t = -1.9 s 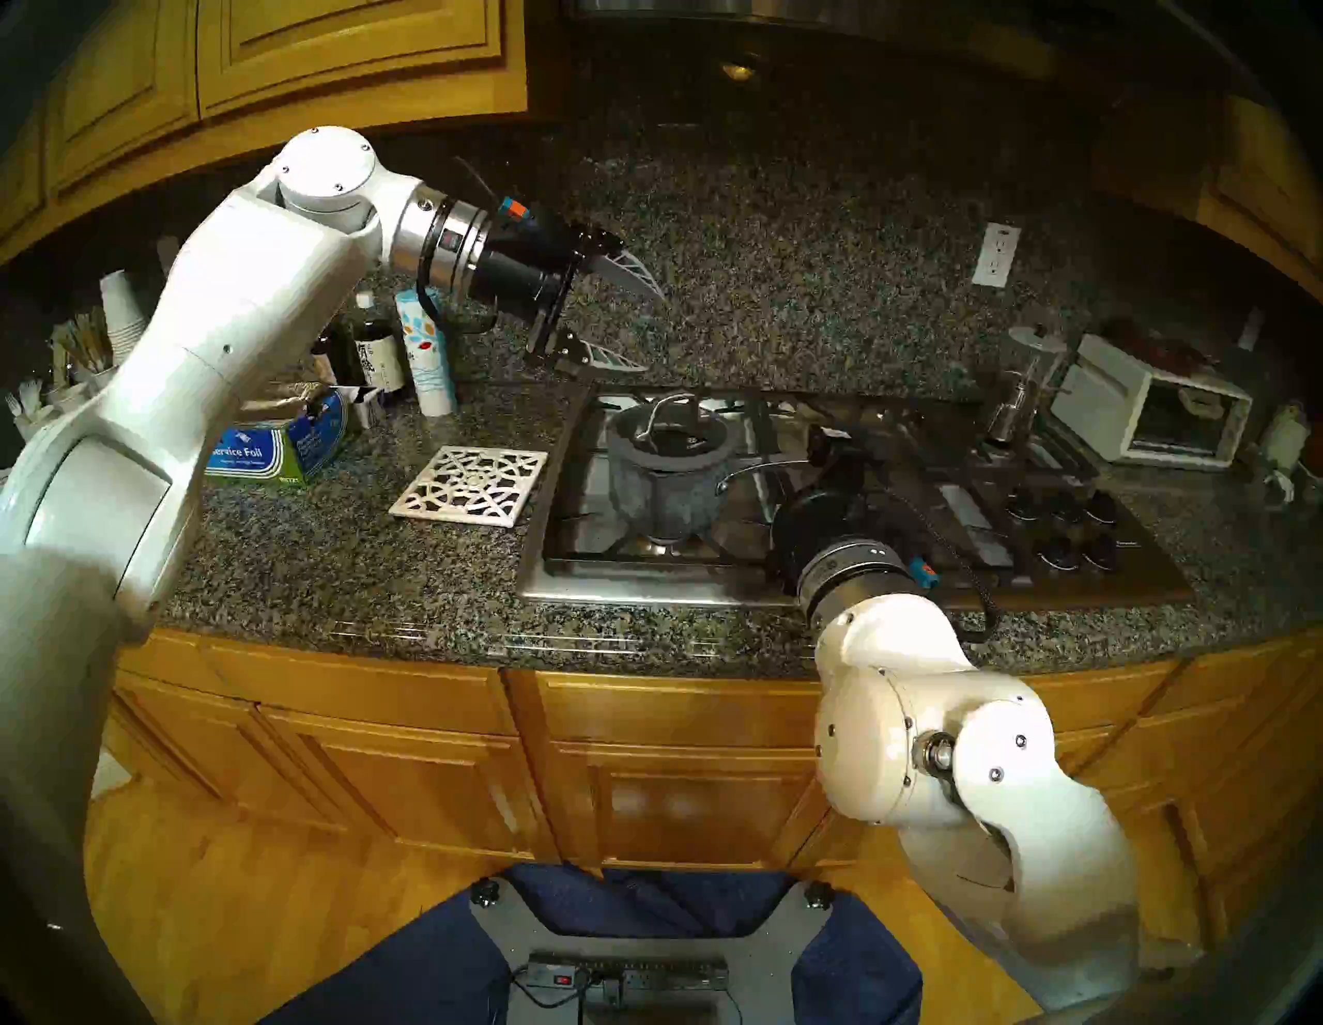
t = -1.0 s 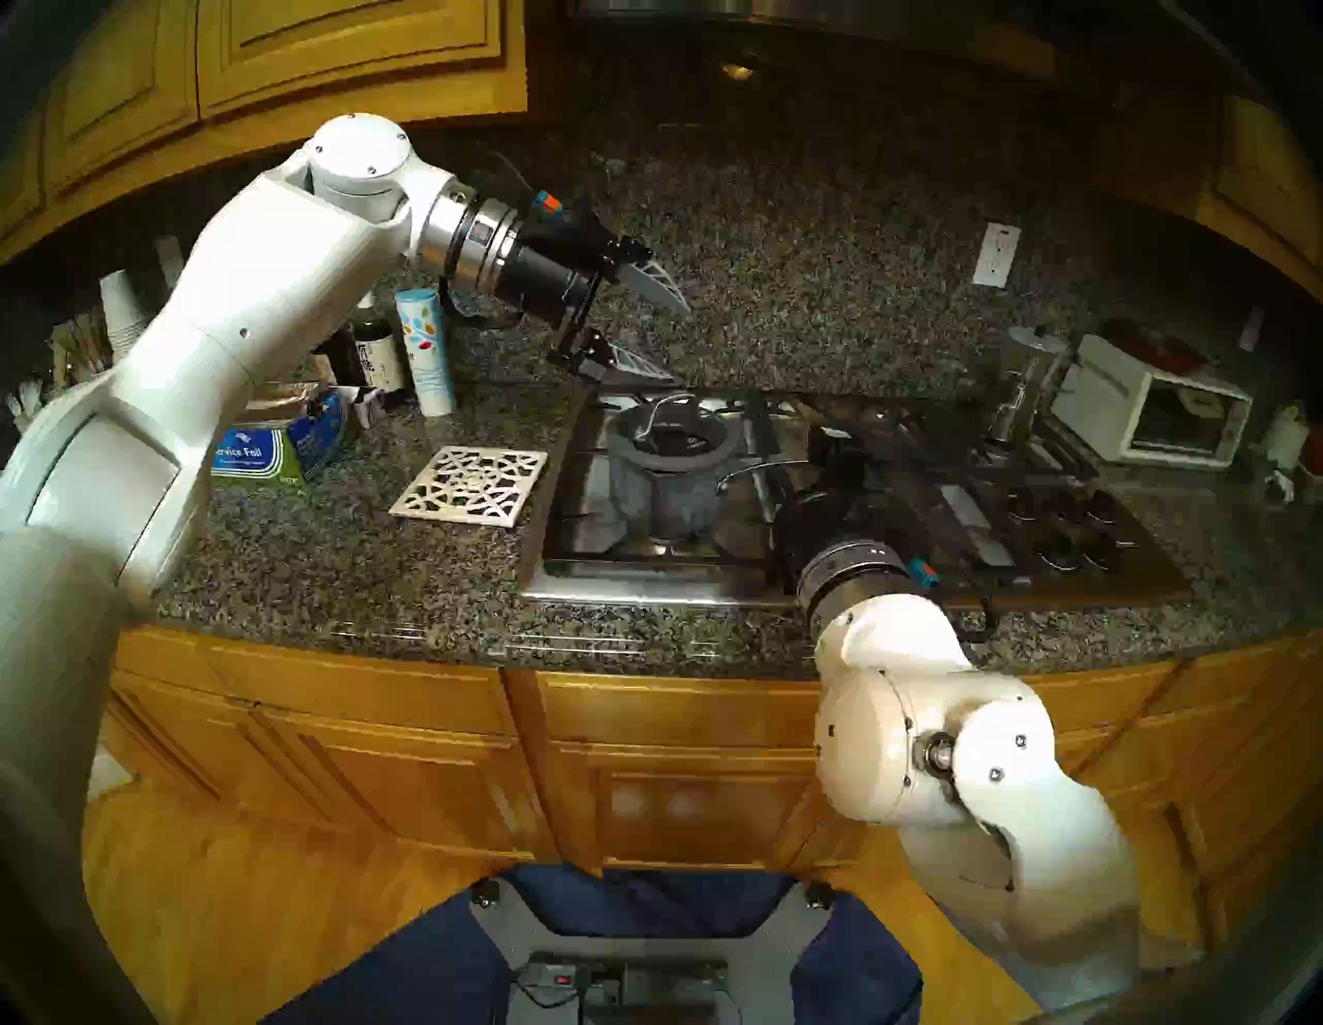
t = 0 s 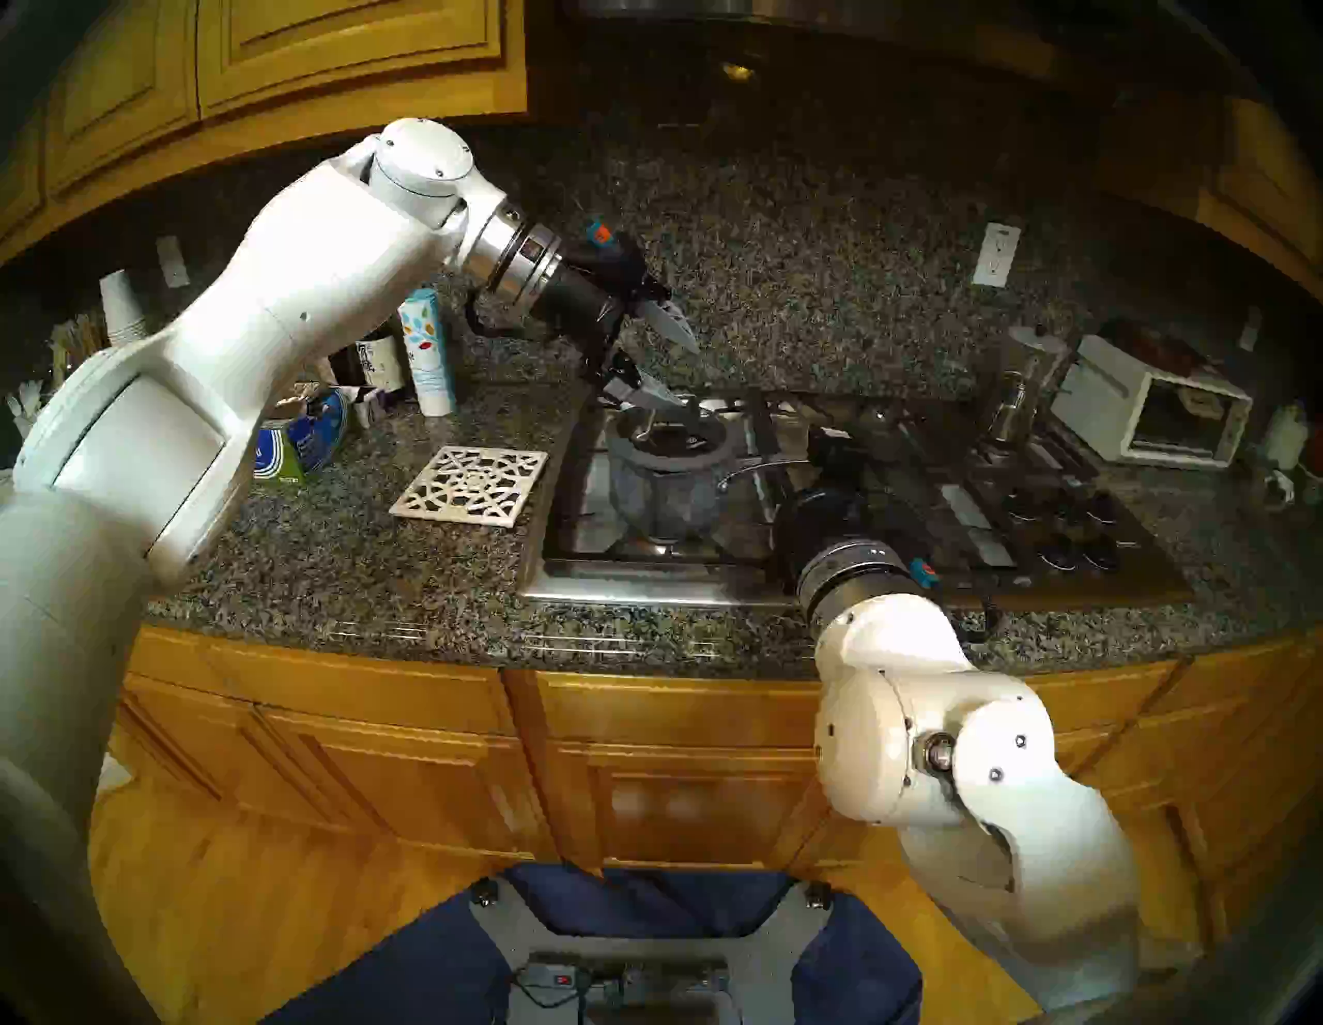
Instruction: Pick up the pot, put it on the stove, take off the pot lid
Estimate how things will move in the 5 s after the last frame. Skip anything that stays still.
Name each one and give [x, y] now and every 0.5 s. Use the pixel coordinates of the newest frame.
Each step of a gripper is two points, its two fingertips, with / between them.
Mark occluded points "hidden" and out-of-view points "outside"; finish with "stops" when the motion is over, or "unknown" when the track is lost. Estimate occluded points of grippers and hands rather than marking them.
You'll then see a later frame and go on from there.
gray-rimmed glass lid: [670, 434] [670, 434] [670, 434] [670, 434] [670, 434] [669, 432] [665, 423] [663, 417] [659, 408] [657, 393] [656, 377]
robot's left gripper: [674, 326]/[656, 381] [667, 336]/[660, 379] [669, 338]/[669, 374] [674, 334]/[677, 370] [655, 343]/[667, 376] [653, 359]/[668, 392] [661, 377]/[661, 378] [659, 373]/[659, 375] [650, 359]/[651, 360] [647, 336]/[648, 338] [643, 320]/[644, 321]

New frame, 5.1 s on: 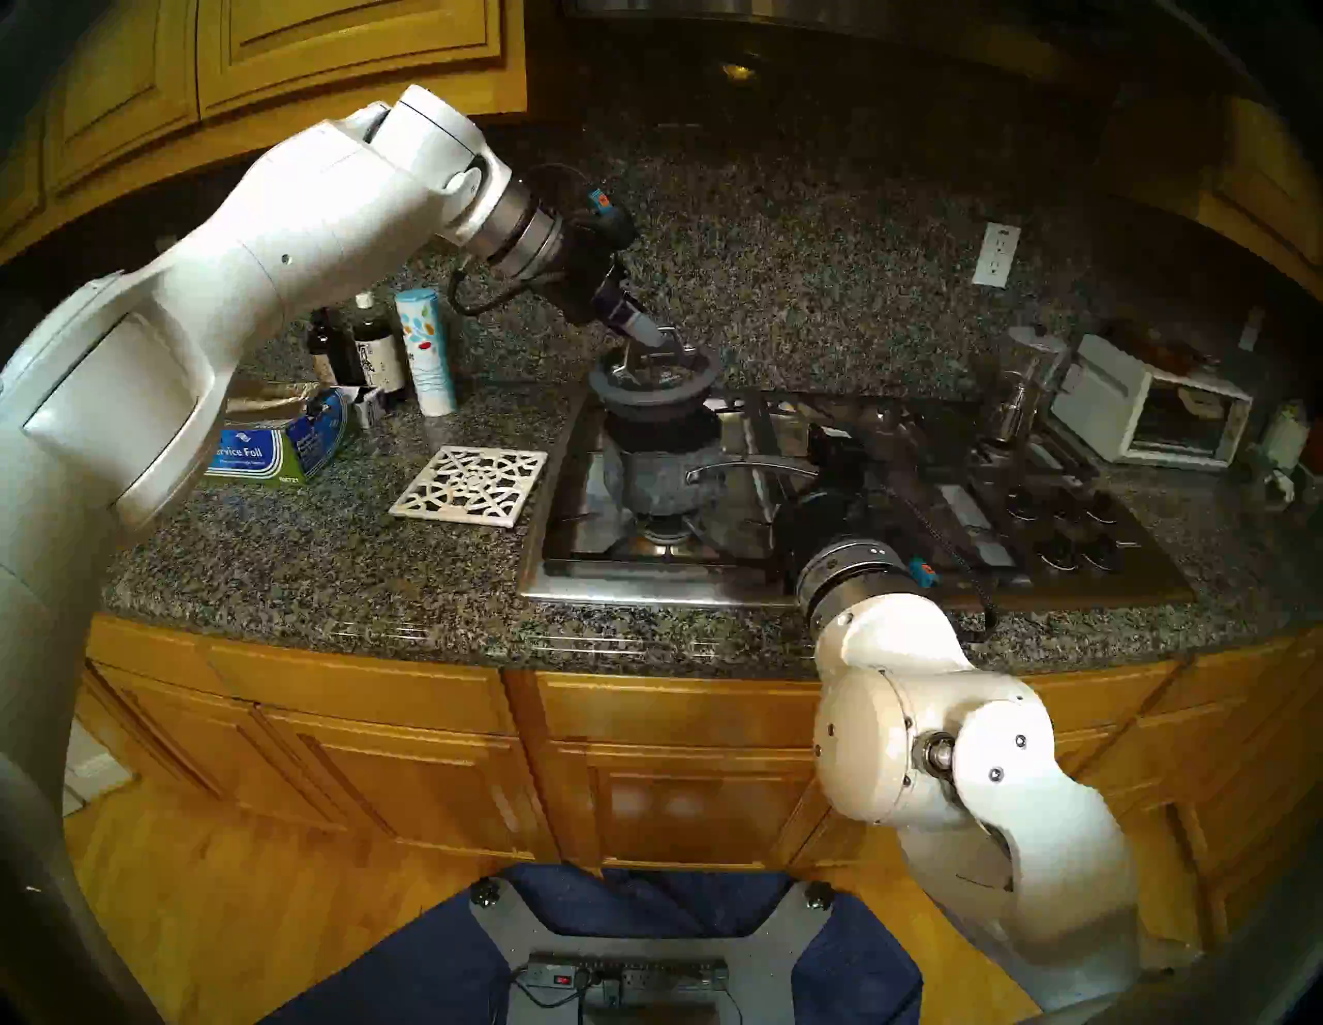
gray-rimmed glass lid: [655, 374] [627, 381] [598, 387] [570, 393] [544, 395] [513, 399] [494, 415] [475, 432] [457, 448] [458, 462] [459, 473]
robot's left gripper: [641, 318]/[642, 319] [614, 321]/[615, 322] [582, 337]/[583, 338] [551, 345]/[552, 346] [523, 348]/[524, 349] [492, 355]/[493, 356] [471, 371]/[472, 372] [458, 386]/[458, 387] [436, 402]/[437, 403] [435, 423]/[435, 424] [440, 427]/[441, 428]

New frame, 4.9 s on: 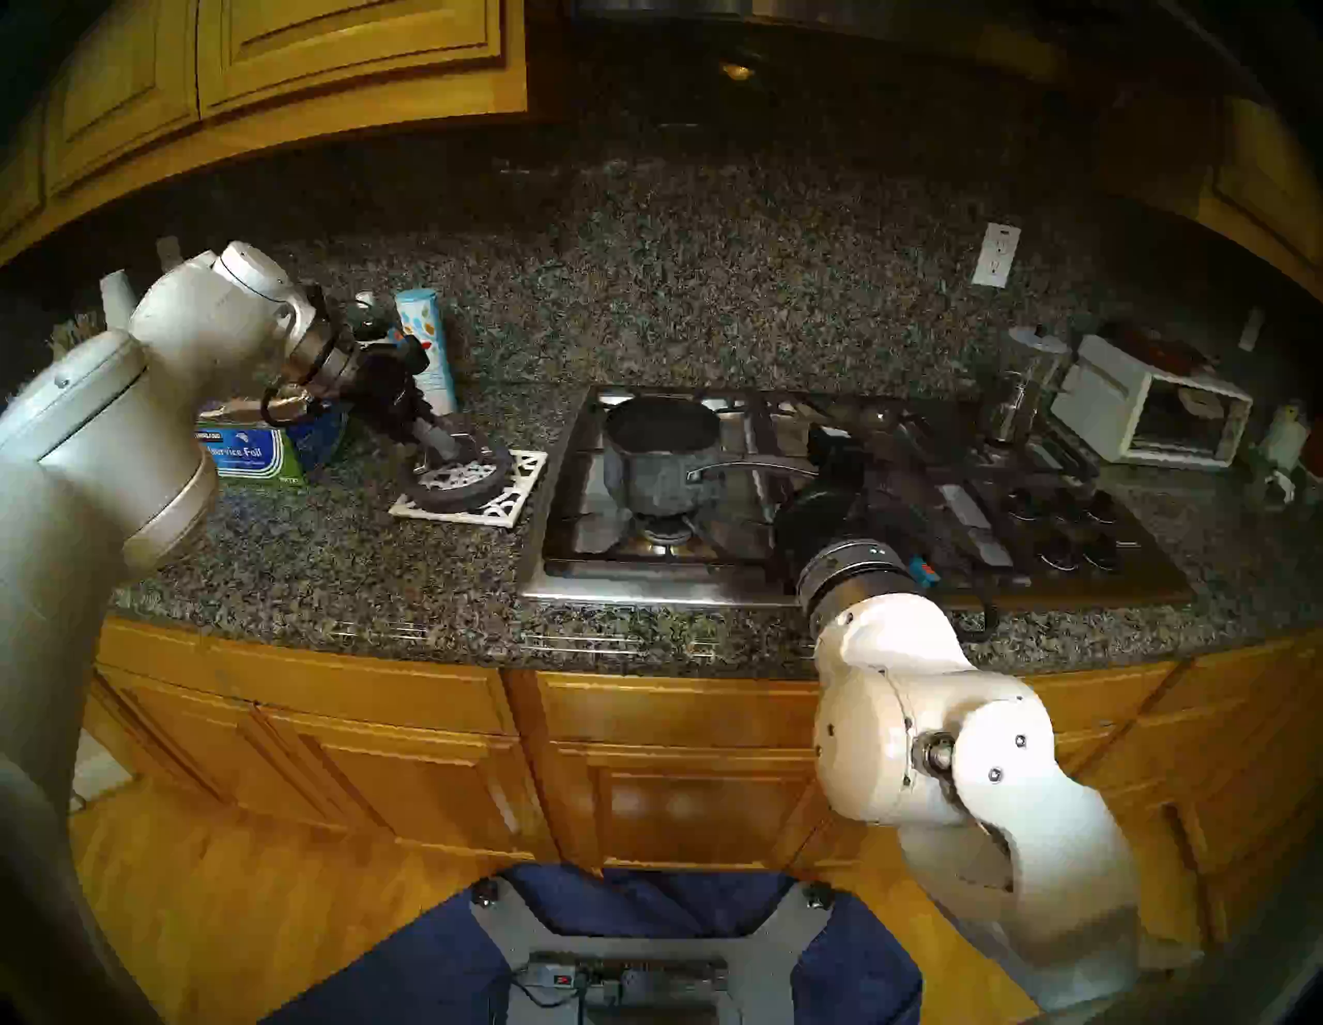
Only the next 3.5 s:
robot's left gripper: [438, 428]/[438, 429] [444, 426]/[444, 427] [446, 428]/[446, 429] [448, 425]/[454, 458] [442, 415]/[447, 447] [434, 391]/[440, 422] [427, 369]/[435, 399] [428, 358]/[438, 387]

